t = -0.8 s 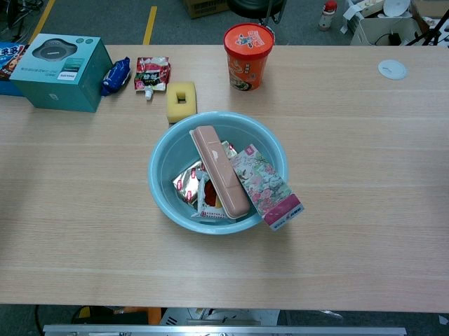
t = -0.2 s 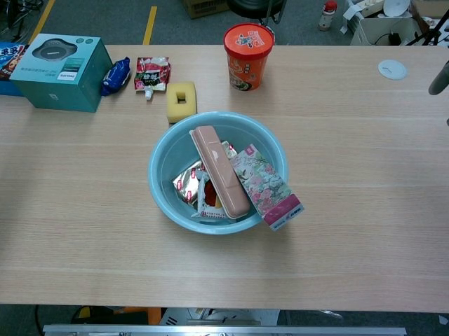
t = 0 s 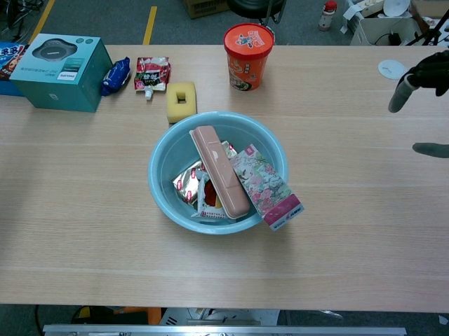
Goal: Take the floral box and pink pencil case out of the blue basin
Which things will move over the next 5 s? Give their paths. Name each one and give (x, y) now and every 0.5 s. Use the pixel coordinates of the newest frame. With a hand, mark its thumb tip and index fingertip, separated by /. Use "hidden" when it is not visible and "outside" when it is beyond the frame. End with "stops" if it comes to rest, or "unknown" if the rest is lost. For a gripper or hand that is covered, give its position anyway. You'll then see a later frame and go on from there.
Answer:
floral box: (266, 187) (266, 187) (266, 187) (261, 172) (277, 125) (311, 74) (312, 99) (295, 107) (292, 108) stops
five-fingered robot hand: (415, 147)/(391, 109) (347, 192)/(290, 146) (308, 208)/(252, 171) (287, 188)/(244, 158) (288, 138)/(260, 109) (314, 87)/(296, 55) (318, 106)/(300, 81) (306, 113)/(266, 66) (275, 134)/(212, 93) (260, 156)/(193, 130) (248, 165)/(186, 147)

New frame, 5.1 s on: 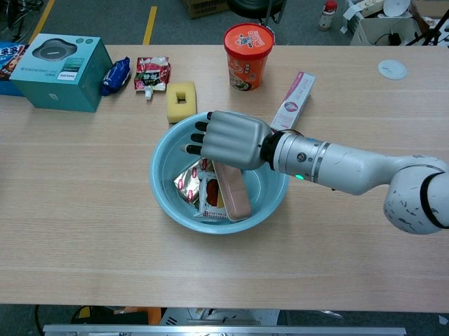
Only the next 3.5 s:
pink pencil case: (228, 172) (229, 173) (225, 161) (249, 111) (271, 79) (269, 82) (251, 96) (251, 96)
five-fingered robot hand: (245, 166)/(184, 149) (240, 168)/(199, 164) (237, 163)/(203, 153) (259, 115)/(233, 98) (282, 84)/(259, 64) (288, 85)/(260, 58) (314, 80)/(276, 33) (398, 62)/(380, 10)

